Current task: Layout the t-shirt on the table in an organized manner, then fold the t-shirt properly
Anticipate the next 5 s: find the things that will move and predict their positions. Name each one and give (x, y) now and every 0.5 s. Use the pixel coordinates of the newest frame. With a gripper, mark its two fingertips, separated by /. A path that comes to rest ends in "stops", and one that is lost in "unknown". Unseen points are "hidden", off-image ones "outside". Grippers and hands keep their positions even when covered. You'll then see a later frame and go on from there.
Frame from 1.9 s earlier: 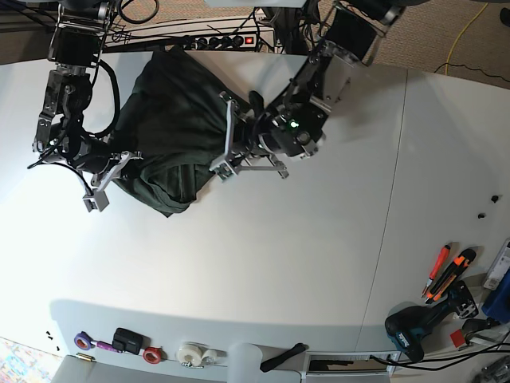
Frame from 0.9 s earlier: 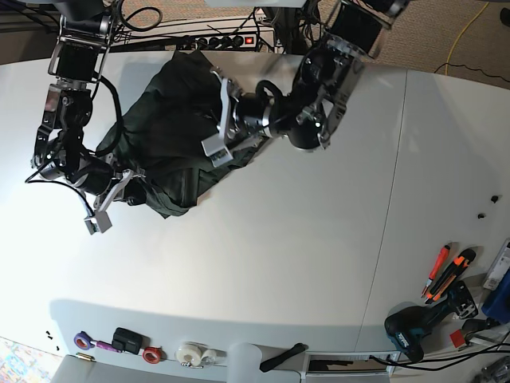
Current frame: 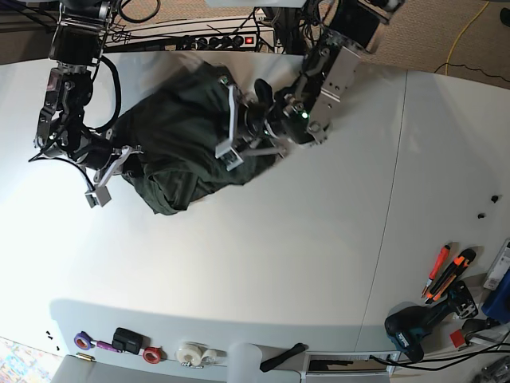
dark green t-shirt: (193, 139) (201, 149) (190, 150) stops
robot's left gripper: (225, 127)/(224, 126) (252, 157)/(251, 157) (228, 169)/(227, 169) (206, 139)/(206, 138) (213, 122)/(213, 121) (222, 120)/(222, 119) (222, 119)/(222, 118) (223, 116)/(223, 116) stops
robot's right gripper: (145, 158)/(145, 158) (151, 144)/(150, 144) (100, 170)/(100, 170) (135, 128)/(134, 128) (149, 120)/(148, 120) (141, 128)/(141, 128) (128, 123)/(128, 123) (99, 126)/(99, 126) (140, 116)/(140, 116) (115, 121)/(114, 121) (117, 137)/(116, 137)

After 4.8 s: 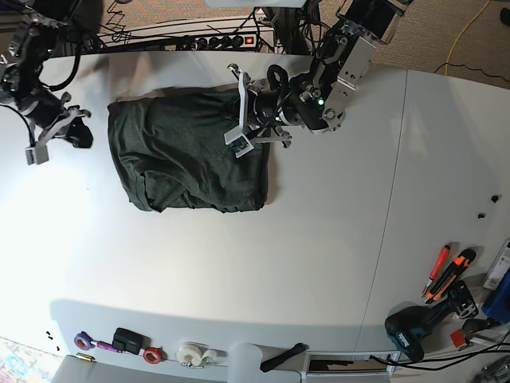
dark green t-shirt: (190, 150) (190, 150) (190, 150) (190, 150) (190, 150) (190, 150) (191, 150) (191, 157) (191, 162) stops
robot's left gripper: (226, 117)/(226, 116) (226, 117)/(225, 116) (226, 117)/(225, 116) (226, 117)/(225, 116) (226, 117)/(225, 116) (209, 162)/(208, 161) (199, 182)/(198, 181) (219, 188)/(218, 188) (173, 195)/(172, 194) (229, 242)/(228, 241) (295, 246)/(295, 245)
robot's right gripper: (94, 139)/(94, 139) (118, 109)/(117, 109) (103, 162)/(103, 162) (127, 122)/(127, 122) (101, 137)/(101, 137) (96, 174)/(95, 174) (145, 185)/(145, 185) (141, 194)/(140, 194) (109, 220)/(108, 220) (186, 196)/(186, 196) (191, 158)/(191, 158)

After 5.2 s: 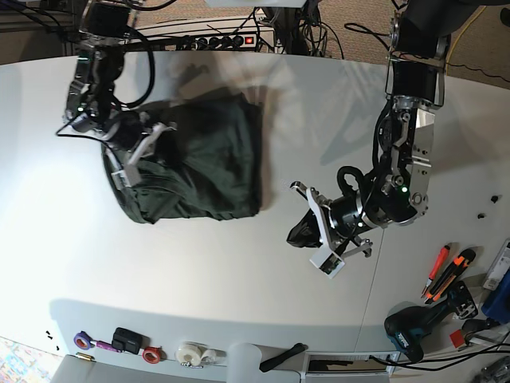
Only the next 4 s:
dark green t-shirt: (183, 160) (110, 147) (70, 147) (46, 139) (32, 134) stops
robot's left gripper: (293, 245)/(292, 244) (293, 232)/(292, 231) (291, 225)/(290, 224) (288, 223)/(287, 222) (281, 246)/(280, 246) (357, 256)/(356, 255) (413, 116)/(412, 116) outside outside
robot's right gripper: (178, 154)/(178, 154) (95, 146)/(95, 146) (50, 138)/(50, 138) (21, 118)/(20, 118) outside (7, 217)/(7, 217) (80, 89)/(80, 90) (88, 0)/(88, 1) outside

